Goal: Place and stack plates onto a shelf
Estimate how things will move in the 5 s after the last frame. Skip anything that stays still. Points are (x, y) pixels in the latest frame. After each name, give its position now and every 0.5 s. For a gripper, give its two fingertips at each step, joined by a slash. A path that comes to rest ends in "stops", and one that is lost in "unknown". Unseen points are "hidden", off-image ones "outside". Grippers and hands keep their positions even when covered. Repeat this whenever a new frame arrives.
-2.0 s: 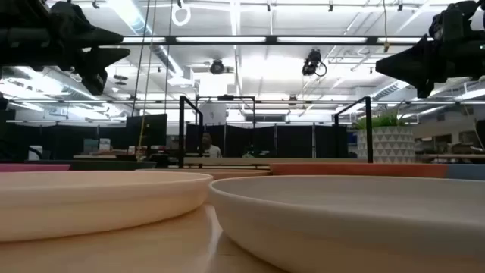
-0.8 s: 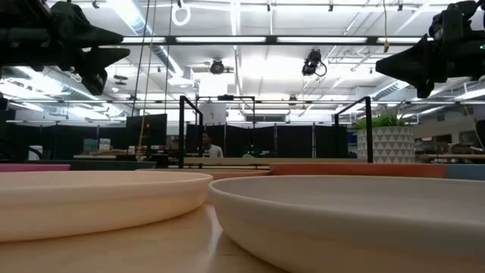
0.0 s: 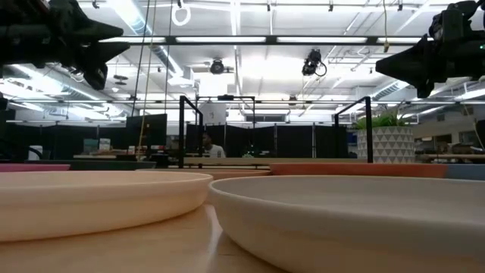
red-orange plate: (358, 175) (358, 175) (358, 175) (358, 175) (358, 175) (358, 175) (353, 158) (346, 138) (319, 118) (286, 122) (255, 139)
robot's left gripper: (129, 44)/(123, 33) (117, 14)/outside (172, 63)/(165, 52) (228, 89)/(223, 85) (278, 119)/(266, 117) (305, 148)/(292, 152) (301, 180)/(288, 187) (294, 164)/(294, 164) (290, 104)/(289, 104) (280, 114)/(280, 114) (265, 135)/(265, 135)
robot's right gripper: (375, 65)/(375, 68) (383, 29)/(383, 33) (371, 56)/(371, 58) (359, 79)/(360, 81) (358, 81)/(358, 83) (361, 102)/(360, 104) (360, 98)/(360, 99) stops

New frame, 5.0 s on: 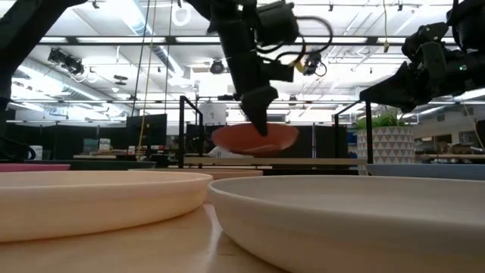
red-orange plate: (255, 139) (244, 142) (233, 145) (230, 149) stops
tan plate: (196, 177) (196, 177) (196, 177) (196, 177) (196, 177) (196, 177) (196, 177) (196, 177) (199, 177) (224, 165) (268, 137)
robot's left gripper: (265, 135)/(265, 135) (248, 139)/(248, 140) (247, 140)/(247, 140) (254, 133)/(256, 134) (255, 121)/(254, 118) (244, 136)/(247, 133) (245, 150)/(252, 148) (240, 176)/(247, 177) (232, 189)/(236, 190) (282, 129)/(282, 129) (308, 104)/(308, 104)
robot's right gripper: (359, 96)/(359, 98) (359, 97)/(359, 99) (360, 94)/(359, 96) (360, 93)/(359, 95) (359, 90)/(358, 92) (357, 78)/(356, 79) (360, 74)/(358, 75) (361, 78)/(359, 79) (361, 79)/(358, 80) (361, 83)/(359, 84) (358, 91)/(357, 91)

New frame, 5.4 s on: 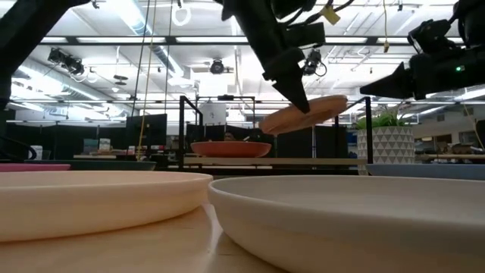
tan plate: (303, 115) (308, 129) (313, 146) (315, 152) stops
robot's left gripper: (309, 110)/(309, 110) (320, 136)/(320, 136) (315, 142)/(316, 143) (323, 133)/(325, 135) (326, 134)/(327, 136) (320, 150)/(321, 154) (313, 140)/(314, 142) (208, 149)/(210, 151) (167, 142)/(167, 144) (131, 151)/(133, 153) (120, 177)/(125, 182)

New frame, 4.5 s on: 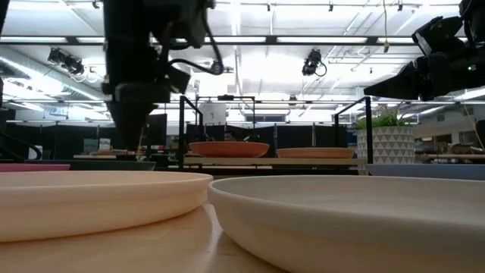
dark green plate: (91, 168) (92, 168) (93, 168) (122, 147) (207, 98) (248, 97) (240, 123) (233, 131) (231, 132) (230, 134) (229, 141)
robot's left gripper: (131, 151)/(133, 153) (120, 177)/(125, 182) (121, 180)/(122, 181) (139, 147)/(139, 147) (217, 62)/(217, 62) (261, 80)/(262, 80) (247, 117)/(247, 118) (234, 131)/(234, 131) (229, 134)/(229, 134) stops

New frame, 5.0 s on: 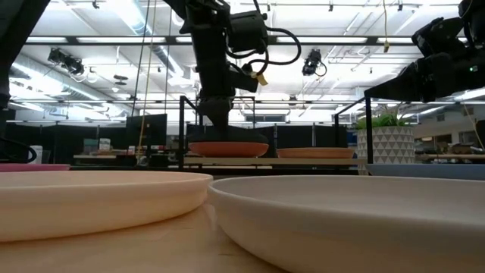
blue plate: (444, 175) (444, 175) (444, 175) (444, 175) (444, 175) (444, 175) (444, 175) (444, 175) (433, 167) (386, 137) (329, 106)
robot's left gripper: (227, 133)/(227, 136) (262, 102)/(264, 101) (257, 102)/(259, 100) (270, 105)/(269, 107) (245, 89)/(244, 90) (228, 79)/(226, 79) (225, 85)/(223, 85) (225, 84)/(224, 82) (214, 73)/(212, 71) (197, 68)/(194, 66) (157, 48)/(154, 46)
robot's right gripper: (364, 93)/(364, 93) (364, 93)/(364, 94) (364, 94)/(364, 94) (357, 96)/(357, 97) (344, 118)/(344, 118) (401, 151)/(400, 149) (441, 169)/(440, 165) (449, 181)/(447, 178) (443, 167)/(442, 167) (389, 117)/(389, 117) (328, 82)/(328, 82)

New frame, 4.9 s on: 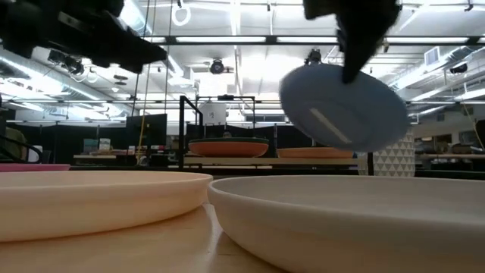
blue plate: (344, 108) (268, 99) (256, 105) (243, 111) (235, 121) (233, 132) (231, 138) stops
robot's left gripper: (166, 52)/(163, 51) (143, 48)/(140, 45) (139, 60)/(136, 56) (139, 60)/(136, 57) (141, 54)/(138, 51) (140, 55)/(137, 51) (140, 56)/(137, 53) (141, 50)/(138, 50) (143, 44)/(139, 44) stops
robot's right gripper: (343, 84)/(343, 85) (277, 88)/(277, 88) (262, 91)/(262, 91) (260, 110)/(260, 110) (249, 119)/(249, 119) (247, 125)/(245, 123) (246, 111)/(243, 109) (270, 107)/(267, 111) (320, 146)/(314, 151) (333, 155)/(325, 160) (354, 171)/(344, 173)

